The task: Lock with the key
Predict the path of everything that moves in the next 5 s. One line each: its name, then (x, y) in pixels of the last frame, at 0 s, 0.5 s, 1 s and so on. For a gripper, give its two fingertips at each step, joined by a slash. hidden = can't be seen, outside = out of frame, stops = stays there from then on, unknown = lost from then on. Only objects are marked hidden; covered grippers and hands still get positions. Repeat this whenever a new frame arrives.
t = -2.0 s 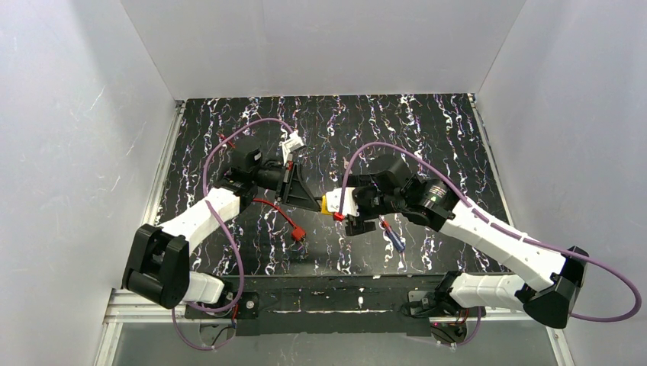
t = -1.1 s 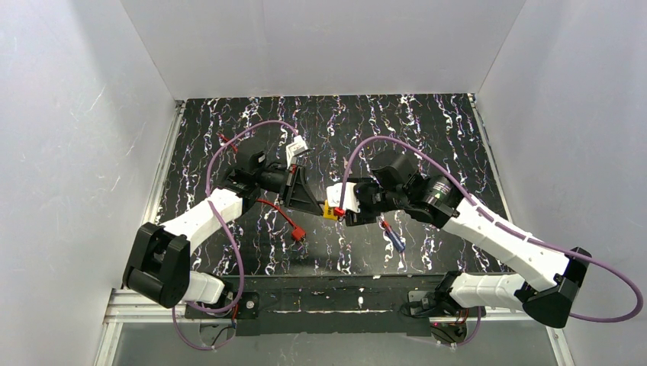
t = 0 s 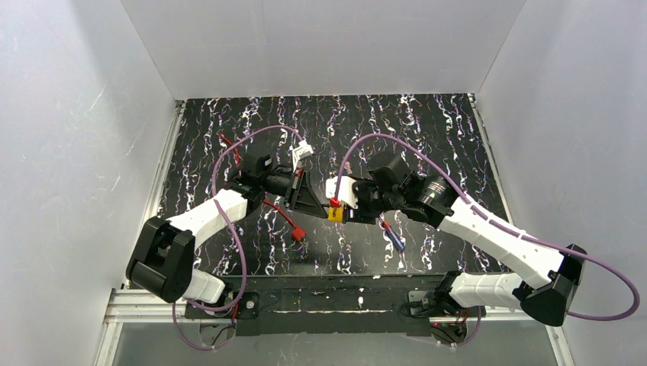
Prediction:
left gripper: (329, 217)/(329, 214) (331, 222)/(331, 219) (330, 225)/(331, 222) (330, 226)/(332, 223) (328, 213)/(328, 210) (318, 207)/(318, 203) (315, 206)/(315, 201) (305, 199)/(305, 192) (289, 184)/(290, 176) (266, 160)/(268, 154) (259, 164)/(259, 158)
right gripper: (342, 221)/(342, 207) (344, 225)/(344, 211) (344, 227)/(344, 213) (347, 232)/(347, 188) (342, 231)/(345, 177) (326, 229)/(328, 175) (323, 225)/(323, 182) (329, 206)/(325, 177) (340, 177)/(331, 165) (333, 180)/(323, 165) (329, 180)/(317, 161)

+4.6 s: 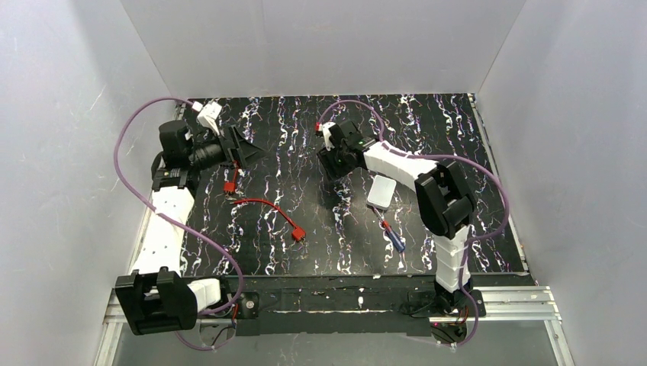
red cable lock: (231, 167) (231, 167) (231, 167) (231, 167) (231, 167) (231, 167) (234, 162) (253, 150) (279, 149) (283, 151) (287, 152)
left gripper: (263, 157)/(265, 152) (258, 165)/(259, 159) (253, 170)/(252, 163) (240, 171)/(246, 167) (230, 172)/(241, 170) (229, 169)/(239, 167) (235, 159)/(240, 157) (249, 145)/(252, 141) (277, 148)/(279, 144) stops
right gripper: (332, 180)/(322, 165) (328, 180)/(317, 160) (321, 177)/(311, 153) (325, 180)/(319, 160) (330, 183)/(323, 167) (328, 181)/(317, 169) (321, 175)/(310, 170) (308, 170)/(298, 166) (294, 169)/(282, 163) (292, 173)/(281, 167) (296, 176)/(287, 171)

